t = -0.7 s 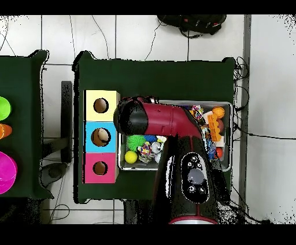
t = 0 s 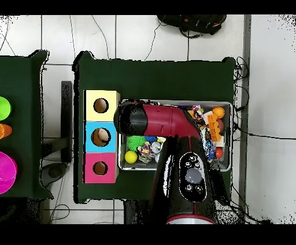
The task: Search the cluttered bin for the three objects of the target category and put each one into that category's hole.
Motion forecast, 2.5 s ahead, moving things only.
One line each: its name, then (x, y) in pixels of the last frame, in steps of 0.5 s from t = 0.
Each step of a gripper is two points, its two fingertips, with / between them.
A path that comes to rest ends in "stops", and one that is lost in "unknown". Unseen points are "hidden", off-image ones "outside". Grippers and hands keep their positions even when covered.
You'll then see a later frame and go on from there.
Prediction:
gripper: (140, 106)/(150, 105) (142, 107)/(152, 106) (149, 114)/(159, 114) (149, 121)/(158, 121) (148, 130)/(158, 129) (148, 134)/(157, 133)

